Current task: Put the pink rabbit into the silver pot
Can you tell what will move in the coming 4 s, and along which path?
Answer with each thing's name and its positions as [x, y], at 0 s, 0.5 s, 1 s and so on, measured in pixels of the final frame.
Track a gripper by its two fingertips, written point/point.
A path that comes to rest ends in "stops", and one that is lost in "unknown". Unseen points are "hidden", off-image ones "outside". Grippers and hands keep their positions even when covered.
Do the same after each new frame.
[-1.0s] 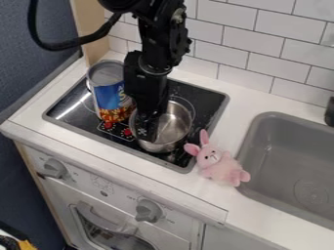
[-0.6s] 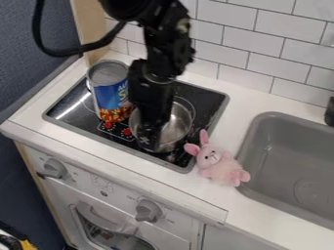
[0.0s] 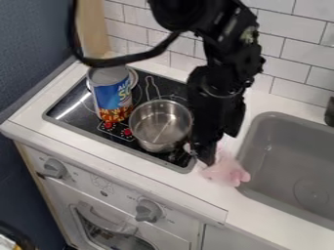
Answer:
pink plush rabbit: [218, 164] [219, 164] [223, 165] [222, 165] [228, 151] [201, 127] [175, 103] [164, 108] [162, 122]
black robot gripper: [209, 164]/[233, 135] [217, 185]/[240, 162] [223, 189]/[241, 171] [223, 184]/[235, 168] [231, 168]/[240, 153] [206, 144]/[213, 130] [181, 120]/[187, 106] [169, 124]/[175, 110] [166, 137]/[173, 123]

